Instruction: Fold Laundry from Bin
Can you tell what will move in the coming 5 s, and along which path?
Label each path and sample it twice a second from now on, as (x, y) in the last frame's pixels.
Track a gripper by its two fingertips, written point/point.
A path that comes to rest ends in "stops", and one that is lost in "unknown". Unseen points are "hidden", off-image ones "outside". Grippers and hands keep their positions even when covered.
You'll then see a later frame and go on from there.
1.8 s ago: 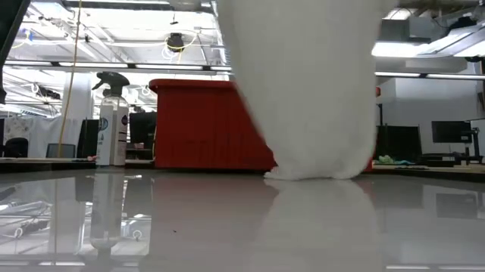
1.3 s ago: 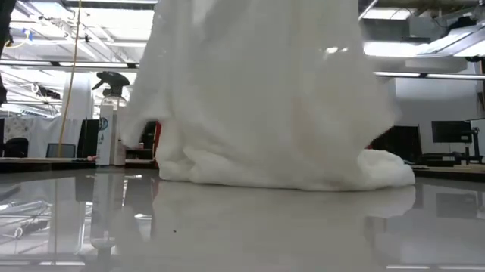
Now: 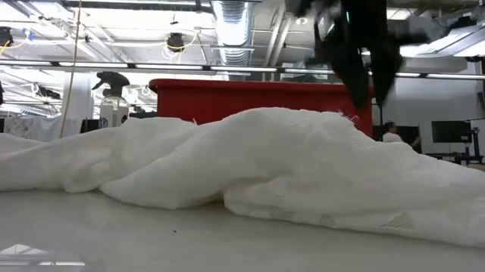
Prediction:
white lace cloth: (261, 172) (272, 170) (284, 168) (301, 158) (288, 166) (288, 166) (288, 166) (299, 166) (308, 169) (297, 174) (297, 174)
robot's left gripper: outside outside outside outside (230, 9)/outside (212, 48)/(217, 34) (190, 79)/(193, 70) (202, 142)/(206, 138) (169, 186)/(172, 184) (196, 27)/(198, 15) (234, 41)/(230, 22)
robot's right gripper: (366, 117)/(384, 110) (368, 185)/(384, 181) (429, 125)/(430, 125) outside (345, 70)/(354, 79) (304, 147)/(313, 148) (315, 181)/(319, 181) (364, 134)/(365, 134) (417, 104)/(423, 102) (387, 89)/(398, 95) (417, 81)/(411, 92)

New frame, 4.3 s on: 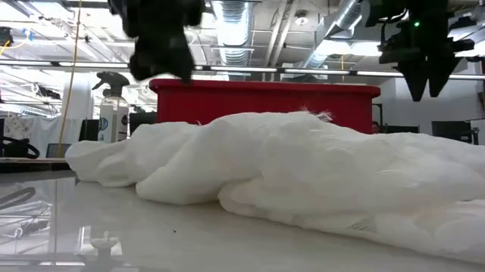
white lace cloth: (297, 174) (297, 174) (297, 174) (297, 174) (292, 175) (269, 176) (245, 177) (231, 178) stops
robot's left gripper: (193, 79)/(196, 70) (215, 23)/(214, 11) (258, 85)/(247, 58) (253, 148)/(244, 138) (224, 96)/(224, 96) outside outside (219, 52)/(221, 49) (211, 140)/(219, 136) (192, 156)/(203, 158) (195, 158)/(207, 159)
robot's right gripper: (418, 101)/(436, 97) (411, 78)/(406, 89) (423, 80)/(419, 92) (422, 84)/(419, 97) (410, 152)/(404, 154) (420, 180)/(413, 180) (387, 98)/(385, 111) (384, 126)/(397, 124) (390, 144)/(402, 140) (377, 159)/(389, 156) (347, 152)/(359, 152)

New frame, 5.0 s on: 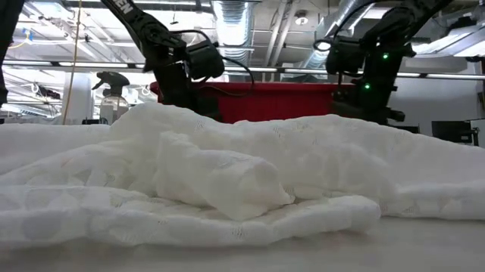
white lace cloth: (231, 178) (231, 178) (231, 178) (231, 178) (231, 178) (221, 168) (214, 169) (211, 164) (209, 158) (217, 142) (232, 118)
robot's left gripper: (195, 158)/(207, 159) (200, 152)/(212, 152) (190, 168)/(199, 168) (189, 179)/(197, 179) (195, 138)/(195, 138) (160, 57)/(160, 57) (148, 62)/(148, 62) (149, 65)/(149, 65) (159, 47)/(159, 47) outside outside
robot's right gripper: (347, 152)/(359, 152) (331, 148)/(342, 148) (330, 118)/(339, 123) (354, 114)/(364, 119) (375, 141)/(384, 141) (341, 131)/(348, 132) (320, 153)/(326, 153) (318, 179)/(324, 180) (334, 143)/(334, 143) (385, 43)/(385, 44) outside

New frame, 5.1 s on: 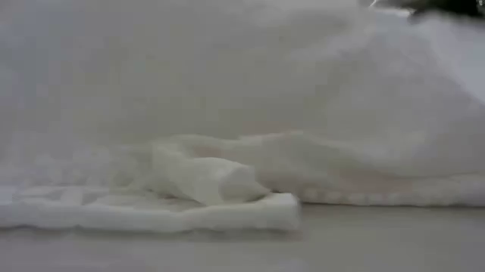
white lace cloth: (235, 113) (246, 133) (258, 153) (255, 165) (248, 172) (239, 164) (240, 153) (239, 165) (229, 172) (227, 168) (221, 174)
robot's left gripper: outside (113, 51)/(113, 51) (119, 56)/(119, 56) (89, 109)/(89, 109) outside outside (124, 19)/(124, 19) (147, 65)/(147, 65) (163, 79)/(163, 79) (158, 46)/(158, 46) (158, 72)/(158, 72)
robot's right gripper: (414, 29)/(414, 30) (402, 86)/(403, 86) (397, 111)/(398, 111) (444, 148)/(445, 148) outside outside (398, 83)/(399, 83) (378, 108)/(379, 108) (394, 129)/(395, 129) (387, 123)/(390, 121) (386, 132)/(395, 127)

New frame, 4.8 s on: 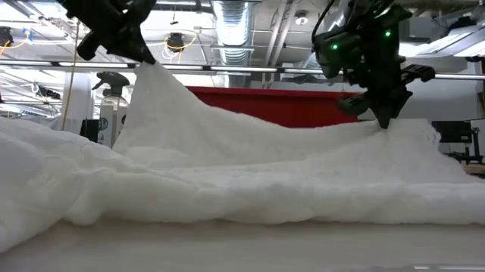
white lace cloth: (227, 170) (212, 179) (212, 179) (212, 179) (213, 179) (215, 178) (218, 176) (225, 169) (229, 168) (228, 174) (225, 182)
robot's left gripper: (156, 62)/(156, 62) (154, 78)/(154, 78) (154, 81)/(154, 81) (154, 79)/(154, 79) (154, 79)/(154, 79) (154, 80)/(154, 80) (157, 76)/(157, 76) (158, 41)/(158, 41) (122, 59)/(122, 59) (103, 87)/(103, 87) (77, 105)/(77, 105)
robot's right gripper: (386, 128)/(391, 125) (374, 142)/(385, 131) (365, 155)/(367, 150) (374, 172)/(375, 167) (372, 185)/(371, 181) (370, 167)/(370, 167) (373, 145)/(373, 145) (403, 123)/(403, 123) (428, 128)/(429, 128) (443, 131)/(443, 131) (433, 127)/(434, 127)

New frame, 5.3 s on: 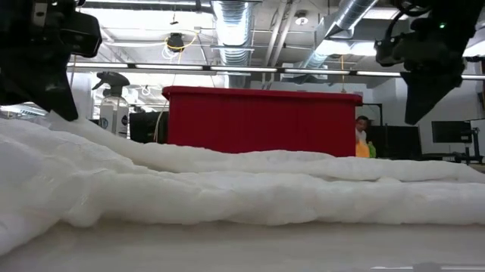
white lace cloth: (224, 187) (224, 186) (224, 186) (224, 186) (229, 182) (230, 181) (230, 180) (231, 178) (231, 178) (232, 173) (234, 167)
robot's left gripper: (74, 118)/(74, 117) (82, 104)/(84, 90) (79, 110)/(82, 94) (75, 111)/(77, 95) (66, 109)/(71, 91) (143, 8)/outside (162, 15)/outside (192, 94)/(200, 82) (200, 132)/(200, 126) (199, 154)/(197, 150) (194, 138)/(194, 138)
robot's right gripper: (408, 125)/(410, 126) (393, 128)/(386, 129) (386, 150)/(381, 153) (394, 175)/(388, 175) (376, 135)/(376, 136) (366, 105)/(366, 104) stops

